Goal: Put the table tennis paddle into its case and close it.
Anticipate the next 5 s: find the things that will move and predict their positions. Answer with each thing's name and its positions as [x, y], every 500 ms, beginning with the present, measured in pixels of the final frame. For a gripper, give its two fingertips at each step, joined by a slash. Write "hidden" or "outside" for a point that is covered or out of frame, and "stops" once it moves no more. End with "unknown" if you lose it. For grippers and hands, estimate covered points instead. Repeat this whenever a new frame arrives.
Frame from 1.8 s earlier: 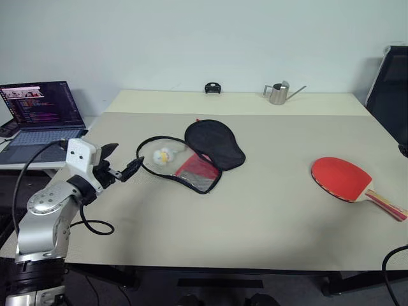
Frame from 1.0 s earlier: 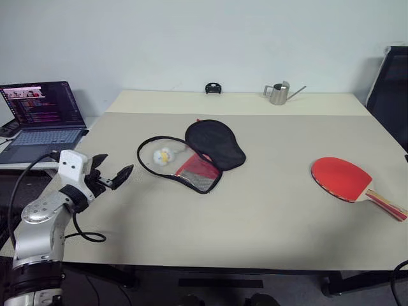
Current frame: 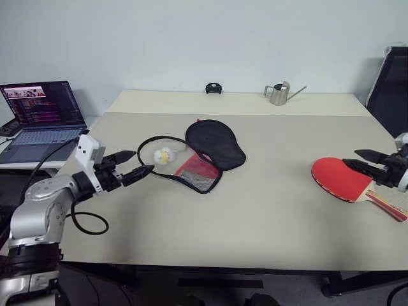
red table tennis paddle: [349, 184] [348, 183] [347, 182] stops
red and black paddle case: [194, 156] [193, 155] [191, 155] [190, 155] [188, 154] [186, 153] [196, 155] [196, 163] [190, 171] stops
white duck keychain: [164, 156] [162, 156] [160, 156] [159, 156] [156, 156] [154, 156] [159, 155] stops
left gripper: [136, 152]/[154, 166] [148, 150]/[163, 165] [158, 148]/[171, 164] [156, 148]/[169, 164] [155, 147]/[168, 164] [155, 147]/[169, 164] [159, 148]/[172, 165] [168, 150]/[180, 167] [173, 150]/[184, 168] [171, 149]/[182, 167] [168, 147]/[180, 164]
right gripper: [342, 159]/[354, 151] [285, 159]/[296, 151] [237, 161]/[247, 152] [227, 169]/[237, 157] [224, 169]/[231, 154] [220, 168]/[225, 155] [232, 169]/[235, 161] [231, 179]/[234, 174] [224, 190]/[229, 182] [225, 183]/[233, 172] [226, 174]/[232, 161]

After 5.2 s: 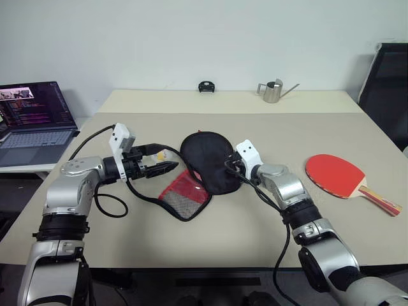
red and black paddle case: [187, 173] [186, 174] [185, 174] [214, 162] [229, 162] [231, 163] [233, 164] [235, 165] [235, 165] [237, 165] [238, 166]
white duck keychain: [161, 156] [160, 156] [159, 156] [176, 150] [193, 145] [194, 146] [195, 147] [197, 148] stops
left gripper: [166, 147]/[178, 163] [166, 147]/[178, 163] [166, 147]/[178, 163] [169, 146]/[181, 163] [178, 144]/[190, 163] [181, 145]/[192, 164] [184, 146]/[195, 165] [192, 147]/[202, 167] [200, 148]/[209, 169] stops
right gripper: [226, 172]/[230, 158] [225, 173]/[228, 160] [224, 174]/[226, 166] [249, 166]/[250, 160] [267, 170]/[268, 164] [270, 167]/[272, 159] [272, 165]/[275, 154] [288, 160]/[291, 150] [331, 174]/[351, 166] [352, 198]/[372, 188] [362, 204]/[382, 194]

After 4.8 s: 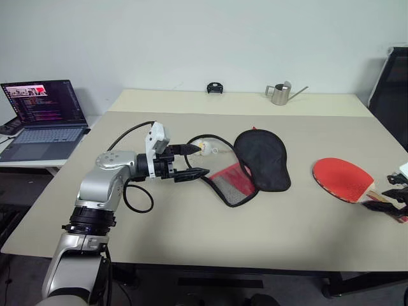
red table tennis paddle: [351, 185] [344, 182] [335, 180] [320, 175] [306, 162] [287, 149] [269, 147] [251, 144] [251, 147] [250, 149] [249, 150]
red and black paddle case: [240, 166] [235, 166] [229, 166] [222, 165] [226, 163] stops
white duck keychain: [202, 147] [197, 148] [192, 150] [186, 150] [188, 147] stops
left gripper: [201, 149]/[210, 171] [202, 149]/[210, 170] [202, 149]/[210, 170] [199, 148]/[208, 169] [194, 147]/[203, 168] [191, 146]/[201, 167] stops
right gripper: [361, 203]/[382, 193] [362, 204]/[381, 195] [353, 203]/[364, 196] [335, 196]/[345, 191] [320, 182]/[330, 177] [298, 169]/[308, 165] [278, 168]/[287, 164] [258, 166]/[265, 162] [256, 168]/[264, 164] [252, 172]/[263, 166] [241, 170]/[260, 160]

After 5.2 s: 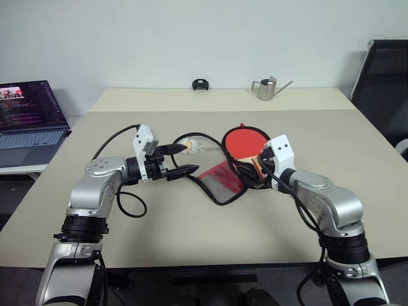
red and black paddle case: [228, 163] [228, 163] [230, 163] [232, 163] [237, 159] [255, 157] [255, 157] [253, 156] [251, 156] [248, 156] [246, 156]
left gripper: [187, 147]/[199, 166] [178, 149]/[193, 166] [176, 154]/[191, 167] [178, 160]/[193, 168] [203, 157]/[218, 166] [242, 134]/[259, 148] [218, 125]/[235, 137] [197, 128]/[212, 144] [196, 129]/[211, 147] [195, 131]/[208, 149] [194, 132]/[208, 151]
right gripper: [237, 167]/[258, 156] [252, 169]/[265, 148] [256, 169]/[267, 148] [258, 167]/[269, 146] [262, 167]/[274, 146] [267, 166]/[280, 148] [272, 159]/[293, 146] [270, 158]/[290, 152] [263, 159]/[282, 152] [259, 161]/[275, 152] [255, 162]/[268, 153]

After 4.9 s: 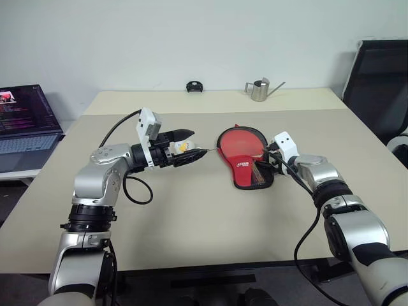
red table tennis paddle: [244, 151] [244, 152] [245, 152] [246, 152] [247, 152] [243, 153] [243, 153] [243, 159] [242, 171] [241, 184] [245, 196]
red and black paddle case: [245, 156] [246, 156] [246, 157] [247, 157] [248, 157] [244, 157] [244, 158] [244, 164] [243, 178] [242, 193] [245, 207]
white duck keychain: [185, 147] [185, 148] [185, 148] [187, 148] [188, 148] [184, 149] [185, 150] [186, 150] [190, 150] [194, 151] [201, 156]
left gripper: [194, 132]/[208, 150] [193, 132]/[206, 151] [192, 133]/[205, 151] [191, 133]/[205, 151] [191, 133]/[205, 151] [191, 133]/[204, 151] [187, 140]/[199, 158] [183, 155]/[193, 176] [186, 173]/[190, 199] [189, 192]/[188, 221] [193, 203]/[188, 235]
right gripper: [255, 162]/[268, 152] [255, 162]/[267, 154] [255, 162]/[265, 155] [257, 163]/[265, 156] [258, 163]/[266, 158] [254, 164]/[260, 162] [253, 165]/[258, 163] [253, 172]/[258, 169] [251, 187]/[256, 185] [249, 202]/[254, 200] [253, 217]/[258, 215]

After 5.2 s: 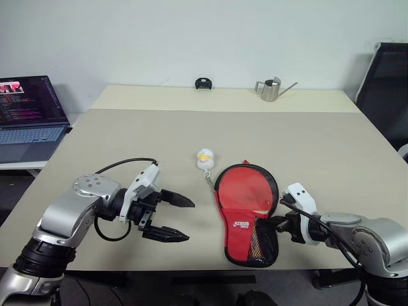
white duck keychain: [205, 159] [208, 163] [207, 163] [205, 163] [205, 163] [205, 163] [204, 163] [204, 163] [204, 164] [205, 166] [203, 171]
left gripper: [195, 206]/[189, 238] [196, 207]/[190, 239] [198, 203]/[193, 235] [197, 196]/[195, 226] [185, 173]/[193, 197] [179, 160]/[193, 178] [187, 152]/[203, 166] [197, 155]/[214, 165] [201, 162]/[216, 169] [201, 166]/[212, 172] [198, 171]/[210, 176]
right gripper: [257, 222]/[262, 221] [262, 226]/[267, 224] [267, 218]/[280, 211] [267, 208]/[286, 195] [238, 193]/[254, 177] [229, 192]/[243, 176] [228, 197]/[242, 181] [224, 198]/[238, 181] [221, 199]/[236, 182] [221, 199]/[235, 183] [224, 200]/[240, 183]

